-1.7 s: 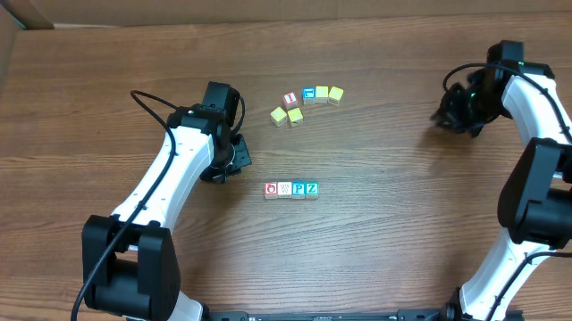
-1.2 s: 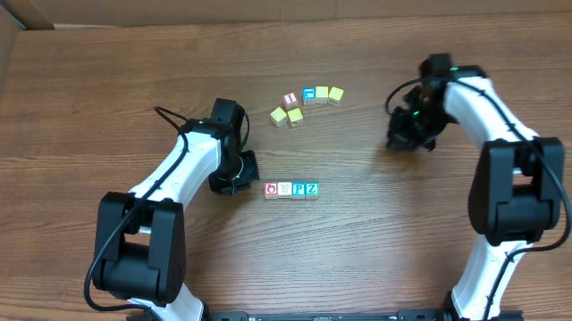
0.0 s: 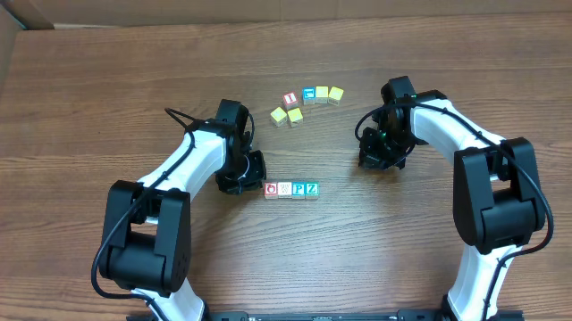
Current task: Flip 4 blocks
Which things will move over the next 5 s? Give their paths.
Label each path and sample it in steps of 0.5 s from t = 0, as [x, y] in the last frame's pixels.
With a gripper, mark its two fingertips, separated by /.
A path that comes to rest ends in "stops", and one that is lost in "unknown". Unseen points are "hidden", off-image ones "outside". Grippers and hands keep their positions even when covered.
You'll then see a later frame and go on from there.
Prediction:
robot's left gripper: [258, 186]/[259, 186] [261, 185]/[261, 185] [258, 187]/[258, 187] [248, 198]/[249, 198] [249, 196]/[249, 196] [253, 192]/[253, 192] [255, 192]/[255, 192] [258, 192]/[258, 192] [258, 192]/[258, 192] [259, 193]/[259, 193] [262, 189]/[262, 189]
robot's right gripper: [361, 166]/[362, 166] [361, 166]/[362, 167] [358, 175]/[359, 176] [351, 186]/[351, 186] [340, 189]/[340, 189] [340, 189]/[340, 189] [334, 187]/[334, 187] [328, 189]/[328, 189] [321, 192]/[321, 192] stops

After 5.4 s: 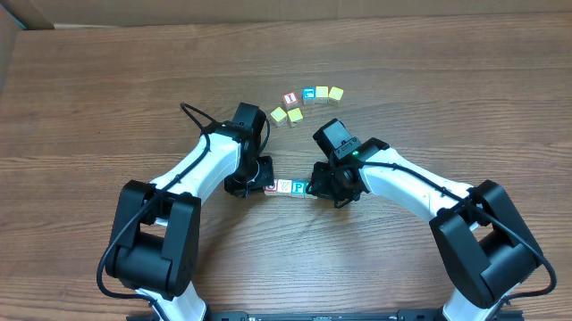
white picture block: [284, 187] [284, 187] [284, 187] [284, 187] [284, 191] [284, 195] [283, 194] [278, 196] [274, 202] stops
blue P block: [299, 188] [299, 188] [299, 188] [299, 188] [298, 193] [298, 199] [294, 202] [285, 207] [271, 218] stops
green Z block: [312, 190] [312, 190] [312, 190] [312, 190] [311, 196] [310, 202] [305, 209] [291, 220] [267, 233] [262, 235] [262, 235]
robot's left gripper: [260, 190]/[260, 190] [257, 192]/[257, 192] [257, 185]/[257, 185] [261, 185]/[261, 185] [262, 186]/[262, 186] [262, 189]/[262, 189] [263, 182]/[263, 182] [265, 177]/[265, 177] [271, 180]/[271, 180] [245, 152]/[245, 152] [240, 174]/[240, 174]
robot's right gripper: [320, 192]/[322, 192] [320, 192]/[322, 192] [320, 192]/[322, 192] [320, 192]/[322, 192] [320, 195]/[320, 195] [319, 205]/[319, 205] [314, 214]/[314, 214] [297, 231]/[297, 231] [287, 231]/[287, 231] [298, 210]/[301, 211] [293, 204]/[295, 204]

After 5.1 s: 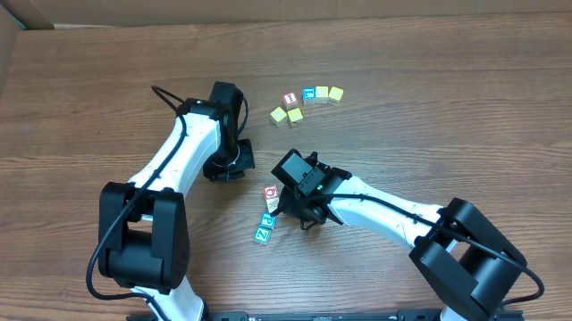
robot's left gripper: [238, 177]/[238, 177] [216, 176]/[216, 176] [220, 184]/[220, 184] [234, 193]/[234, 193] [258, 216]/[258, 216] [258, 218]/[258, 218] [203, 177]/[205, 176] [164, 189]/[200, 164] stops
robot's right gripper: [293, 206]/[294, 207] [295, 189]/[295, 189] [294, 198]/[294, 198] [309, 205]/[309, 205] [331, 196]/[331, 196] [331, 196]/[331, 196] [292, 181]/[319, 186] [261, 224]/[286, 228] [261, 215]/[283, 220] [264, 216]/[284, 221] [268, 218]/[287, 222]

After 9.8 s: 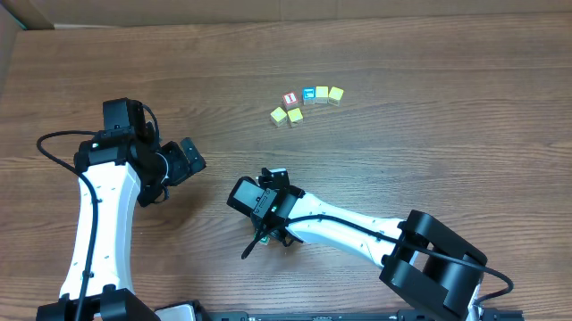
robot's right gripper: [270, 219]/[287, 216] [266, 208]/[283, 206] [279, 217]/[300, 215] [295, 223]/[309, 222] [298, 228]/[305, 227] [291, 225]/[299, 225] [290, 222]/[297, 222] [288, 217]/[295, 217] [293, 211]/[304, 211] [288, 239]/[288, 239] [283, 243]/[283, 243]

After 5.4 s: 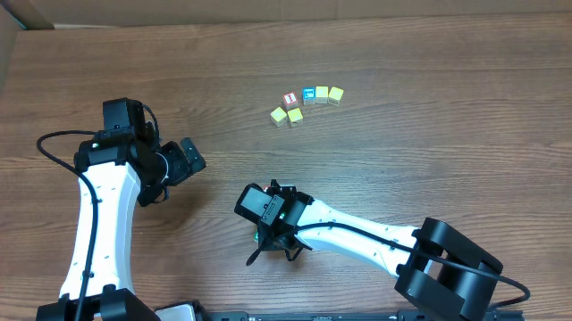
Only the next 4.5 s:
robot's right gripper: [280, 238]/[280, 238] [279, 237]/[279, 237] [279, 233]/[279, 233] [279, 231]/[279, 231] [279, 226]/[279, 226] [280, 230]/[280, 230] [251, 228]/[279, 227] [256, 227]/[276, 232] [253, 224]/[272, 229] [260, 232]/[278, 236]

